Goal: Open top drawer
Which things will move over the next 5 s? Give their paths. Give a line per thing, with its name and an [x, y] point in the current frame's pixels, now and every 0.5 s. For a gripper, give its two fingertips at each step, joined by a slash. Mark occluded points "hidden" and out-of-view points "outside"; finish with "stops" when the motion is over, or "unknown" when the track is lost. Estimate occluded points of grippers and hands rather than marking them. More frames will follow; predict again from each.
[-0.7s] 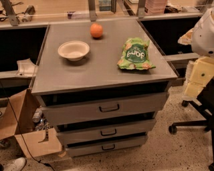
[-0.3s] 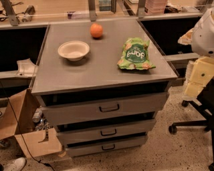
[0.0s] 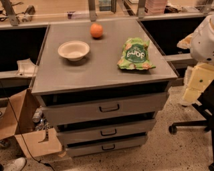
robot gripper with yellow fingers: [178, 45]/[185, 104] [170, 54]/[179, 109] [167, 61]/[174, 117] [165, 67]/[170, 125] [162, 73]/[167, 131] [159, 79]/[164, 136] [156, 85]/[161, 141] [152, 88]/[158, 142] [146, 92]/[150, 144] [139, 94]/[143, 143] [131, 95]/[132, 140]

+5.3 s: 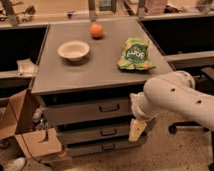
gray drawer with black handle: [106, 106] [106, 106] [106, 106] [106, 106] [106, 106] [106, 108] [107, 113] stops
robot gripper with yellow fingers: [131, 95]/[132, 140] [123, 91]/[126, 133] [121, 92]/[124, 132] [120, 94]/[124, 134] [120, 96]/[124, 136] [122, 98]/[127, 141] [128, 101]/[135, 148] [126, 101]/[134, 148] [124, 101]/[132, 147] [126, 105]/[133, 150] [126, 106]/[136, 153]

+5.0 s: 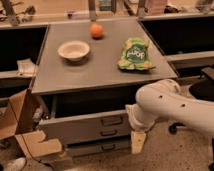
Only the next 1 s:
gray drawer with black handle: [107, 114] [108, 118] [108, 122]
robot gripper with yellow fingers: [126, 106]/[136, 153] [133, 112]/[145, 161] [142, 118]/[154, 170]

